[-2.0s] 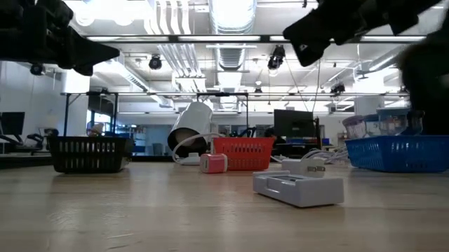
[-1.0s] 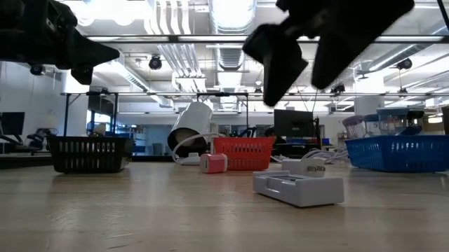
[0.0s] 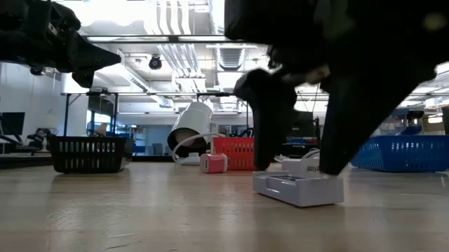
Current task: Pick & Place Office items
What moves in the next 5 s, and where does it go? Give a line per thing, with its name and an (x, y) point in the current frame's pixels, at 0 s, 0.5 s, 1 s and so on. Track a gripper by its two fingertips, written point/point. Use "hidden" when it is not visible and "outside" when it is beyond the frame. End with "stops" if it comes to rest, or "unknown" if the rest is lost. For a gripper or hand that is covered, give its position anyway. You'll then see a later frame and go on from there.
white rectangular battery charger: (298, 188) (298, 188) (272, 165) hidden (356, 1) (370, 3) (379, 5) (379, 7) (374, 14) (365, 35) (353, 40)
robot's left gripper: (120, 59)/(120, 59) (120, 60)/(120, 60) (120, 60)/(120, 60) (120, 65)/(120, 65) (120, 65)/(120, 65) (122, 66)/(122, 65) (122, 60)/(122, 60) (123, 53)/(123, 53) (123, 38)/(123, 38) (118, 20)/(118, 20) (119, 26)/(119, 26)
robot's right gripper: (324, 171)/(262, 167) (325, 215)/(267, 197) (294, 176)/(250, 171) outside outside outside/(359, 4) outside/(367, 6) outside/(364, 10) outside/(357, 18) (370, 23)/(349, 35) (358, 37)/(340, 51)

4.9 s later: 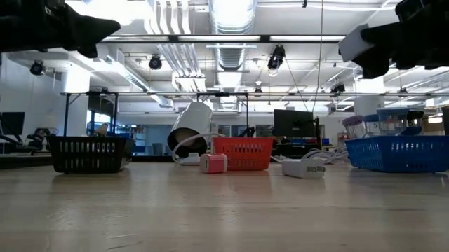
white rectangular battery charger: (357, 43) (335, 29) (283, 39) (240, 90) (239, 139) (239, 143) stops
robot's left gripper: (119, 25)/(119, 25) (121, 29)/(121, 29) (121, 29)/(121, 29) (121, 31)/(121, 31) (121, 32)/(121, 32) (121, 33)/(121, 33) (122, 37)/(122, 37) stops
robot's right gripper: (359, 36)/(340, 49) (333, 21)/(324, 35) (281, 38)/(281, 44) (240, 91)/(238, 93) (235, 132)/(235, 133) (237, 129)/(237, 131) (226, 52)/(226, 64) outside outside outside (365, 13)/(365, 13)

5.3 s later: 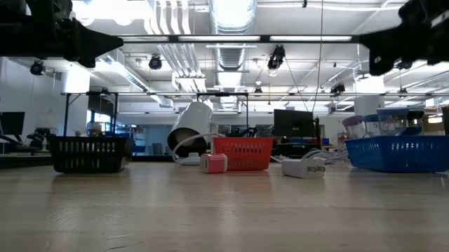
robot's left gripper: (122, 41)/(122, 41) (124, 46)/(124, 46) (135, 46)/(135, 46) (190, 66)/(191, 63) (207, 133)/(222, 123) (205, 144)/(225, 137) (202, 162)/(222, 163) (204, 163)/(225, 166) (203, 164)/(224, 167) (208, 169)/(218, 170) (211, 169)/(215, 170)
robot's right gripper: (360, 36)/(360, 36) (353, 64)/(353, 64) (353, 64)/(353, 64) (353, 63)/(353, 63) (353, 57)/(353, 57) (352, 54)/(352, 54) (352, 55)/(352, 55) stops

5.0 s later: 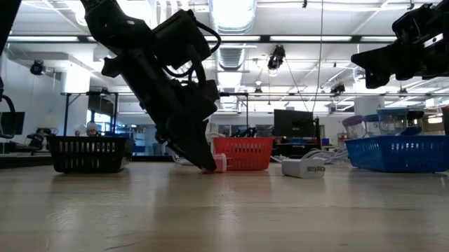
pink USB wall charger: (213, 163) (214, 105) (152, 17) (117, 34) (105, 47) (102, 48) (102, 42) (110, 25) (129, 39) (112, 108) (102, 134)
robot's left gripper: (211, 169)/(215, 170) (213, 119)/(216, 116) (157, 27)/(156, 20) (118, 41)/(114, 34) (109, 57)/(104, 52) (105, 56)/(97, 51) (105, 57)/(97, 52) (109, 7)/outside (129, 42)/(130, 39) (112, 110)/(110, 112) (99, 136)/(97, 139)

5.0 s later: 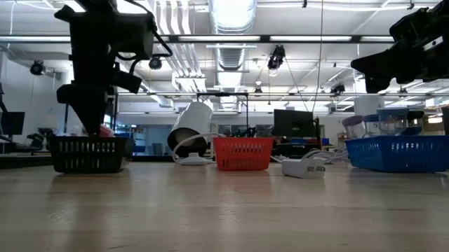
robot's left gripper: (99, 136)/(97, 139) (99, 133)/(93, 138) (144, 58)/(139, 54) (126, 34)/(126, 34) (122, 63)/(122, 63) (119, 71)/(119, 71) (119, 61)/(119, 61) (119, 53)/(119, 53) stops
robot's right gripper: (352, 64)/(352, 64) (352, 64)/(352, 64) (352, 68)/(352, 68) (352, 70)/(352, 70) (350, 75)/(350, 75) (344, 80)/(344, 80) (344, 49)/(344, 49) (335, 41)/(335, 41) (312, 46)/(312, 46) (294, 83)/(296, 85) (290, 145)/(306, 149)

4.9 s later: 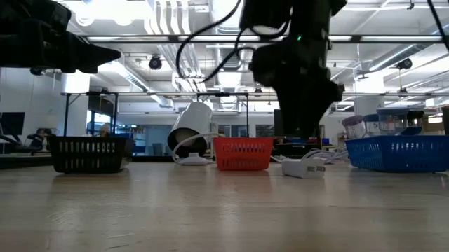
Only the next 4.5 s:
white wall plug adapter: (303, 168) (303, 168) (302, 168) (289, 161) (263, 83) (312, 12) (355, 31) (361, 37) (357, 40) (330, 14)
robot's left gripper: (119, 54)/(119, 54) (119, 54)/(119, 54) (119, 54)/(119, 54) (119, 54)/(119, 54) (119, 58)/(119, 58) (119, 47)/(119, 47) (117, 29)/(117, 29) (117, 29)/(117, 29) (118, 29)/(118, 29) (138, 37)/(138, 37)
robot's right gripper: (289, 132)/(302, 137) (300, 177)/(318, 174) (289, 173)/(308, 173) (296, 175)/(302, 174) (246, 84)/(249, 92) (312, 3)/(305, 15) (359, 25)/(349, 36) (362, 43)/(352, 53) (359, 44)/(350, 55) (326, 10)/(321, 24)

